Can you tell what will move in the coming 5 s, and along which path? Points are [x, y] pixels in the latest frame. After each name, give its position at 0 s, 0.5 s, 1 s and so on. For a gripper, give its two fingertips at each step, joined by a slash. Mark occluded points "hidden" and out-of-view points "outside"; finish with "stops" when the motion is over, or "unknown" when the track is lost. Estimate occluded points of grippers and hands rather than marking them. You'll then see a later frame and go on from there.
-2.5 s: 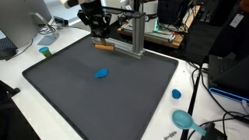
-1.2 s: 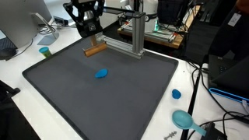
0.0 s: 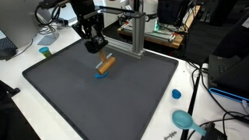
wooden roller with black grip block: [102, 57] [100, 57] [98, 58] [95, 58] [98, 62] stops
gripper: [94, 45]/[101, 40] [97, 49]/[103, 44] [96, 47]/[102, 43] [87, 46]/[95, 42] [91, 53]/[98, 48] [91, 54]/[97, 50] [91, 54]/[97, 50] [91, 55]/[98, 51] [91, 55]/[96, 50] stops

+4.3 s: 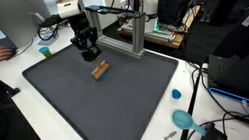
wooden roller with black grip block: [97, 63] [97, 64] [97, 64] [97, 64] [100, 65] [109, 66] [113, 66] [108, 64] [103, 62] [103, 64] [99, 64]
gripper: [90, 55]/[96, 50] [90, 56]/[95, 51] [90, 56]/[95, 51] [90, 57]/[95, 51] [91, 57]/[95, 51] [95, 57]/[98, 52] [110, 59]/[112, 53] [103, 56]/[107, 50] [93, 51]/[99, 46] [96, 56]/[101, 51] [89, 54]/[96, 50]

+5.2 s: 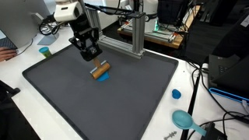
wooden roller with black grip block: [97, 63] [94, 61] [91, 59] [97, 56] [115, 34] [126, 32] [124, 37] [112, 33] [106, 21] [108, 16] [113, 18]
gripper: [88, 54]/[95, 50] [88, 55]/[95, 51] [85, 53]/[92, 49] [87, 48]/[96, 45] [108, 14]/[119, 13] [119, 12]/[130, 9] [112, 21]/[123, 18] [103, 19]/[114, 18] outside outside outside/[115, 1]

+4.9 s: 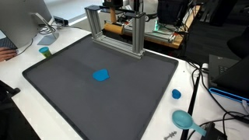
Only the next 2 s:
wooden roller with black grip block: [113, 17] [115, 19] [120, 19] [123, 21] [124, 22]
gripper: outside/[114, 1] [109, 4]/[115, 5] [114, 4]/[121, 4] [118, 4]/[125, 5] outside

